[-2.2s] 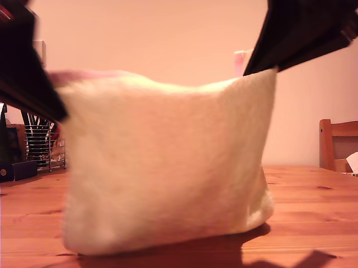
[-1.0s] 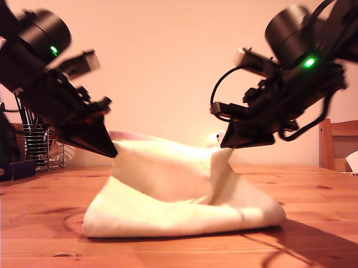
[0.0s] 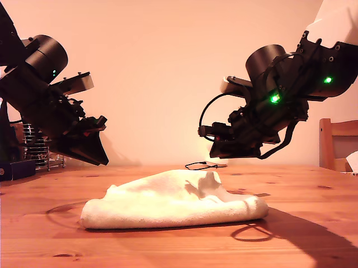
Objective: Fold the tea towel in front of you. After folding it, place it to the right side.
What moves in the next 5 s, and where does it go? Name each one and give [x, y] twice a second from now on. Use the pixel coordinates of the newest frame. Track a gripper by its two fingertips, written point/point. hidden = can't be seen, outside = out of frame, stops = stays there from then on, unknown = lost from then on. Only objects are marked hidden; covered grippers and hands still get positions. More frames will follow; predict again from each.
pale tea towel: [172, 202] [172, 202] [176, 205] [194, 216] [205, 221] [205, 221] [205, 221] [202, 222] [188, 219] [179, 217] [179, 217]
robot's left gripper: [102, 163]/[108, 163] [115, 183]/[116, 183] [128, 211]/[128, 211] [190, 241]/[191, 241] [230, 187]/[231, 186] [162, 171]/[162, 171] [173, 194]/[173, 194] [175, 201]/[175, 201] [152, 199]/[152, 199] [141, 172]/[141, 172] [126, 180]/[127, 180]
robot's right gripper: [210, 157]/[218, 157] [203, 189]/[206, 190] [196, 209]/[197, 209] [219, 198]/[220, 198] [209, 184]/[210, 184] [200, 187]/[201, 187] [204, 189]/[204, 190] [204, 189]/[204, 190] [205, 190]/[205, 190] [204, 199]/[204, 199] [209, 213]/[209, 213]

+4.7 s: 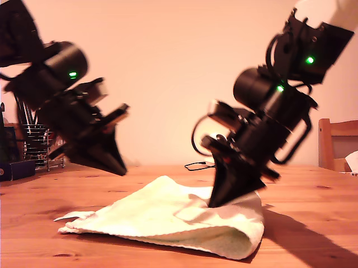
pale tea towel: [179, 217] [177, 218] [173, 219] [173, 219] [172, 219] [167, 219] [161, 218] [155, 217] stops
robot's left gripper: [126, 174]/[126, 174] [126, 189]/[131, 185] [119, 204]/[124, 197] [127, 203]/[136, 192] [148, 199]/[154, 190] [153, 186]/[154, 185] [128, 197]/[130, 195] [126, 188]/[130, 186] [119, 192]/[122, 191] [138, 190]/[148, 184] [150, 207]/[162, 200]
robot's right gripper: [209, 209]/[209, 209] [204, 215]/[204, 215] [204, 215]/[204, 216] [203, 215]/[203, 215] [203, 215]/[203, 215] [203, 215]/[203, 215] [202, 214]/[202, 214] [208, 217]/[208, 217] stops

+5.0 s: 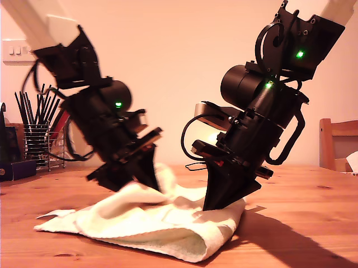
pale tea towel: [156, 217] [158, 217] [154, 217] [154, 217] [154, 217] [154, 217] [154, 217] [154, 217] [154, 217] [153, 218] [147, 214]
robot's left gripper: [150, 207]/[162, 200] [157, 205]/[164, 202] [135, 199]/[139, 197] [131, 196]/[135, 194] [114, 197]/[117, 195] [102, 200]/[108, 198] [120, 157]/[126, 153] [151, 156]/[152, 156] [145, 194]/[145, 194] [132, 225]/[132, 224] [104, 222]/[104, 222]
robot's right gripper: [208, 216]/[209, 216] [208, 215]/[208, 216] [207, 215]/[208, 215] [208, 215]/[208, 215] [208, 215]/[208, 215] [208, 215]/[208, 215] [204, 212]/[204, 212] [201, 185]/[202, 185] [213, 181]/[213, 181] [216, 204]/[217, 204] [225, 211]/[225, 211]

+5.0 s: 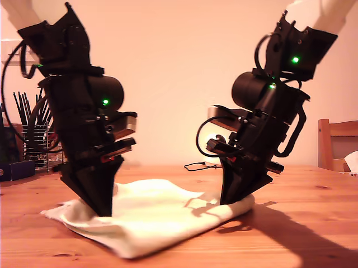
pale tea towel: [147, 214] [148, 212] [142, 213] [145, 213] [145, 213] [145, 214] [145, 215] [145, 217] [145, 218] [143, 218] [141, 219]
robot's left gripper: [104, 222]/[104, 222] [104, 210]/[104, 210] [107, 209]/[107, 209] [136, 186]/[136, 186] [142, 191]/[142, 191] [162, 193]/[162, 193] [157, 214]/[157, 214] [159, 222]/[160, 222] [172, 225]/[172, 225] [174, 228]/[174, 227] [165, 221]/[166, 221]
robot's right gripper: [225, 211]/[225, 211] [208, 220]/[208, 220] [190, 216]/[191, 216] [178, 146]/[179, 146] [205, 169]/[205, 169] [188, 199]/[186, 186] [192, 247]/[184, 217] [187, 241]/[181, 215] [191, 249]/[185, 227] [189, 249]/[188, 243] [180, 244]/[180, 242]

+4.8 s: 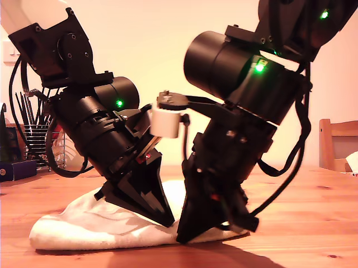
pale tea towel: [140, 218] [143, 222] [148, 223] [154, 218] [159, 211] [161, 204] [159, 197] [153, 182] [143, 207] [152, 209] [149, 205]
robot's left gripper: [173, 226]/[173, 226] [154, 213]/[154, 213] [153, 213]/[153, 213] [147, 216]/[147, 216] [149, 214]/[149, 214] [139, 237]/[140, 236] [140, 232]/[140, 232] [127, 168]/[128, 167] [129, 155]/[129, 155] [126, 152]/[126, 152] [129, 159]/[129, 159]
robot's right gripper: [181, 243]/[181, 242] [183, 249]/[183, 247] [186, 213]/[186, 212] [190, 179]/[189, 178] [191, 164]/[191, 163] [195, 141]/[195, 140] [196, 138]/[196, 137] [187, 122]/[187, 122] [168, 159]/[169, 158] [171, 182]/[171, 182] [164, 178]/[172, 174]

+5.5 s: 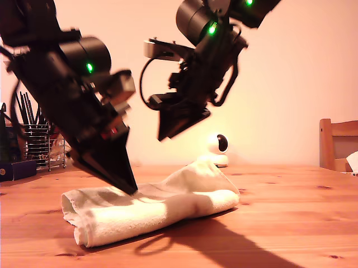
pale tea towel: [149, 204] [149, 204] [147, 206] [144, 209] [142, 210] [136, 211] [126, 212] [119, 211] [117, 210] [115, 208] [119, 210]
robot's left gripper: [136, 194]/[136, 194] [144, 205]/[144, 205] [140, 211]/[140, 211] [142, 210]/[142, 210] [144, 203]/[144, 203] [117, 216]/[118, 216] [127, 215]/[127, 215] [151, 213]/[151, 213] [114, 217]/[114, 217] [87, 204]/[87, 204] [93, 223]/[93, 223]
robot's right gripper: [163, 142]/[172, 139] [182, 152]/[182, 152] [196, 189]/[197, 189] [193, 186]/[193, 186] [194, 185]/[194, 185] [194, 189]/[195, 189] [183, 201]/[183, 201] [169, 198]/[169, 198] stops

